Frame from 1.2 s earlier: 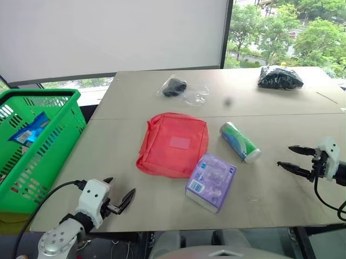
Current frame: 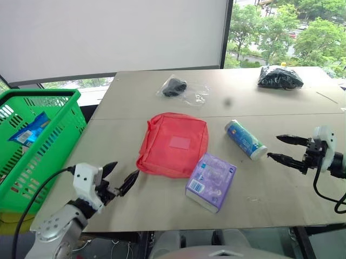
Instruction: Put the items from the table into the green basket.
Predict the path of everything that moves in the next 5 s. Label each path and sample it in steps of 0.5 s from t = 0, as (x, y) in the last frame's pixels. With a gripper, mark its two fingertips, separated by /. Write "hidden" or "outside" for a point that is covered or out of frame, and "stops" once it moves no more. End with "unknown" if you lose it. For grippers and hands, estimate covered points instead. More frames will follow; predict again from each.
red fabric pouch: (174, 145) (175, 144) (171, 133) (138, 92) (121, 96) (123, 100) (128, 101) (129, 101) (129, 100) (132, 98) (139, 96)
purple tissue pack: (211, 182) (212, 182) (212, 182) (212, 184) (206, 182) (208, 183) (213, 184) (201, 170) (123, 128) (5, 91) hidden
blue and green cylindrical pack: (245, 140) (247, 141) (246, 141) (246, 141) (239, 137) (240, 137) (243, 139) (243, 140) (244, 140) (247, 141) (252, 143)
left gripper: (118, 161)/(139, 170) (136, 159)/(152, 161) (142, 146)/(146, 150) (119, 98)/(121, 103) (122, 105)/(132, 105) (150, 133)/(162, 135) (182, 163)/(195, 169) (186, 164)/(193, 167) (167, 145)/(174, 145) outside (56, 89)/(83, 91)
right gripper: (276, 137)/(267, 154) (237, 132)/(233, 158) (228, 129)/(225, 157) (227, 106)/(216, 128) (237, 123)/(228, 145) (240, 135)/(234, 159) (241, 143)/(237, 168) (237, 143)/(233, 168) (221, 120)/(216, 144) (205, 93)/(196, 115) (218, 100)/(207, 121)

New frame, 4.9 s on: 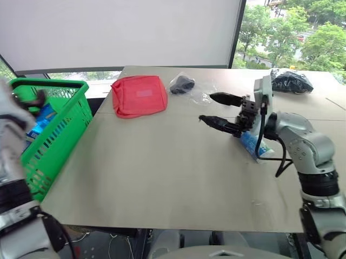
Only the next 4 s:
red fabric pouch: (139, 96) (135, 98) (130, 99) (131, 99) (129, 99) (130, 99) (133, 98) (136, 98) (138, 97)
purple tissue pack: hidden hidden (1, 163) (4, 162) (2, 163) (1, 162) (3, 159) (5, 157) (8, 154)
blue and green cylindrical pack: (252, 143) (249, 141) (245, 139) (237, 135) (199, 118) (184, 120) (122, 126) (59, 133) (23, 144)
left gripper: (15, 94)/(43, 91) (98, 109)/(117, 118) (151, 133)/(160, 151) (167, 130)/(176, 145) (185, 109)/(193, 110) (179, 103)/(185, 100) (110, 97)/(119, 92) (41, 92)/(53, 84) (10, 84)/(40, 76)
right gripper: (209, 96)/(199, 117) (229, 114)/(220, 129) (242, 130)/(236, 138) (238, 130)/(231, 136) (205, 112)/(195, 120) (203, 111)/(193, 121) (200, 107)/(192, 122) (198, 102)/(190, 123) (202, 101)/(194, 125)

